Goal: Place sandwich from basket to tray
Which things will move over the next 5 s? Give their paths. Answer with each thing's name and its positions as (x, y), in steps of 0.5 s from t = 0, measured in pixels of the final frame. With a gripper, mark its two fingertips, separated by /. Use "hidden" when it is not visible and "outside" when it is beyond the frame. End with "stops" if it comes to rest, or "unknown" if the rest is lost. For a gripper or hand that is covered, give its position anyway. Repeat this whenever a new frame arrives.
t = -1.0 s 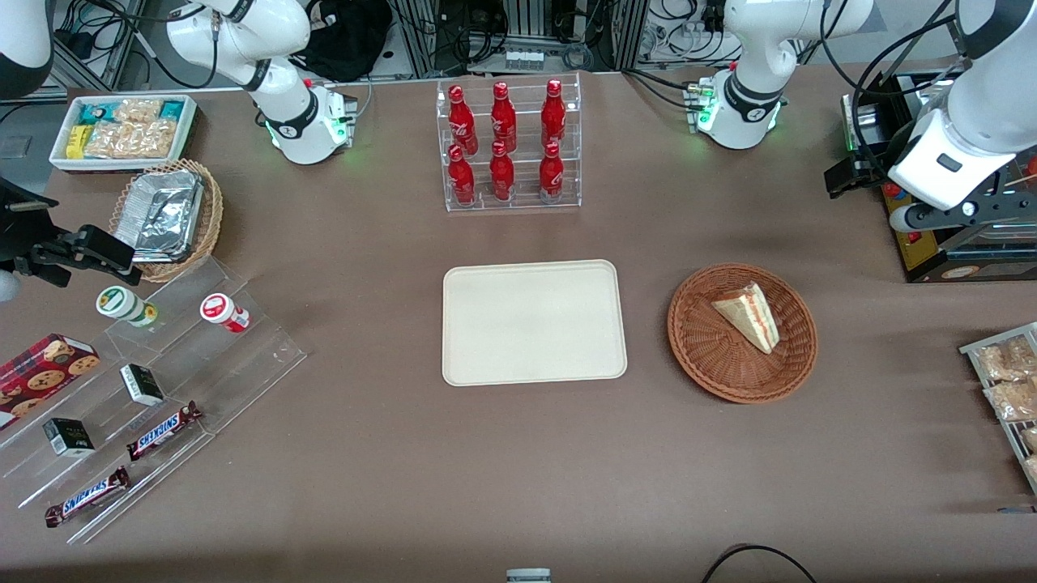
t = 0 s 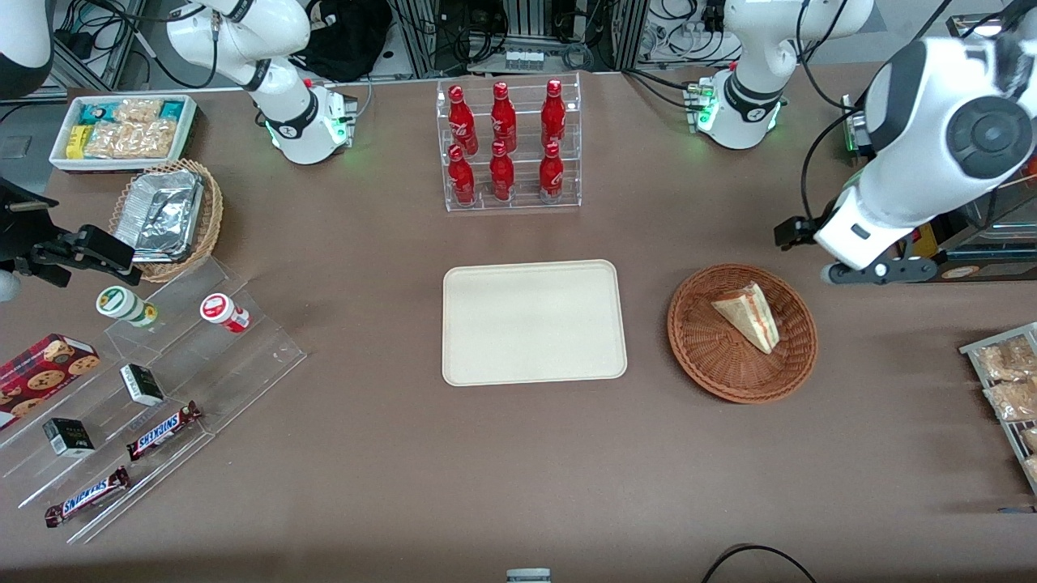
triangular sandwich: (749, 316) (749, 316) (749, 316) (749, 316) (749, 316) (749, 316) (749, 309) (725, 305) (651, 312) (576, 320) (541, 323)
gripper: (786, 245)/(844, 241) (760, 277)/(812, 274) (749, 293)/(795, 281) (745, 307)/(780, 283) (741, 312)/(765, 281) (737, 312)/(757, 285) (745, 306)/(750, 300) (732, 281)/(738, 277) (649, 283)/(656, 280) (568, 292)/(575, 290) (534, 303)/(540, 301)

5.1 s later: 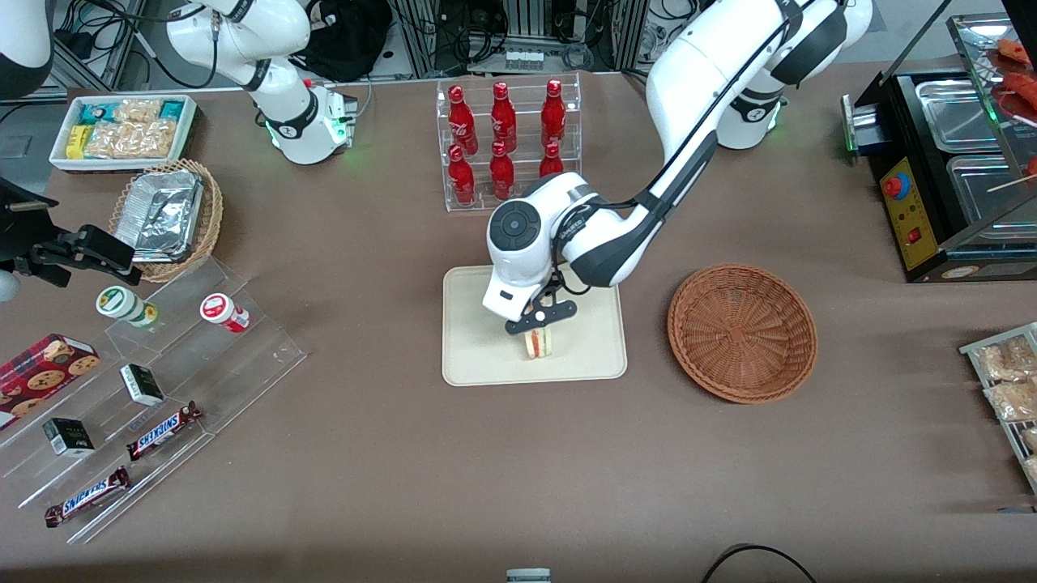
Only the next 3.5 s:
gripper: (530, 303)/(537, 301) (527, 306)/(533, 304) (513, 315)/(546, 305) (538, 301)/(584, 284) (608, 314)/(655, 294) (681, 300)/(733, 282) (737, 260)/(795, 251) (803, 221)/(863, 220)

